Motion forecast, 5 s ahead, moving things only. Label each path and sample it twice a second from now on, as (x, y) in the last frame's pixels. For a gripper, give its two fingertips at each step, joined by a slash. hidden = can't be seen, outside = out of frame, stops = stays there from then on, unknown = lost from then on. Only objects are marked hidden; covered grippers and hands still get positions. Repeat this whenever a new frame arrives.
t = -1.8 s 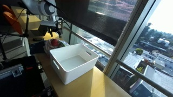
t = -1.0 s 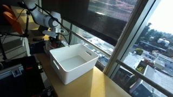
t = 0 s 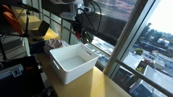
red and green plush toy: (84, 37) (82, 46) (78, 48) (76, 56) (75, 59) stops
pale pink cloth: (53, 45) (53, 45) (53, 45) (53, 45) (53, 45) (53, 45) (54, 47) (54, 48) (55, 46) (59, 37) (74, 29)
gripper: (80, 38)/(79, 37) (78, 46)/(76, 45) (76, 48)/(73, 46) (77, 35)/(71, 33) (72, 31)/(65, 30) (60, 41)/(54, 39) (59, 50)/(52, 48) (59, 52)/(54, 51) (59, 48)/(59, 47) (62, 35)/(62, 35) (77, 26)/(77, 26)

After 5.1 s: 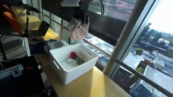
pale pink cloth: (78, 29) (78, 41) (77, 52) (76, 62) stops
bundle of grey, lavender and pink clothes: (56, 48) (56, 48) (56, 48) (56, 48) (56, 48) (56, 48) (56, 48) (57, 48) (57, 45) (61, 31) (75, 21)
gripper: (81, 28)/(81, 28) (81, 44)/(81, 43) (85, 42)/(80, 40) (73, 32)/(66, 31) (61, 41)/(54, 40) (56, 48)/(49, 47) (55, 52)/(49, 51) (55, 51)/(52, 50) (57, 40)/(57, 40) (63, 25)/(63, 25) (78, 11)/(78, 11)

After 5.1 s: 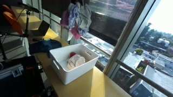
bundle of grey, lavender and pink clothes: (77, 20) (81, 32) (80, 41) (77, 49) (74, 55) (72, 59) stops
dark teal garment: (45, 47) (45, 47) (45, 47) (45, 47) (45, 47) (45, 47) (45, 47) (45, 47) (45, 47) (53, 45) (65, 39)
gripper: (80, 11)/(80, 11) (88, 22)/(88, 22) (83, 39)/(83, 39) (80, 44)/(80, 44) (85, 39)/(80, 38) (71, 32)/(63, 31) (57, 42)/(49, 41) (47, 49)/(40, 48) (47, 51)/(43, 50) (54, 47)/(53, 47) (64, 33)/(64, 33)

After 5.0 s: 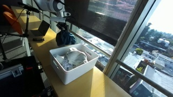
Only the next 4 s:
dark teal garment: (65, 39) (72, 42) (79, 45) (84, 48) (79, 53) (78, 56) stops
gripper: (64, 33)/(64, 33) (75, 18)/(74, 18) (86, 26)/(86, 26) (81, 39)/(81, 39) (75, 43)/(74, 43) (77, 42)/(72, 40) (71, 33)/(64, 30) (67, 33)/(59, 29) (67, 33)/(59, 29)

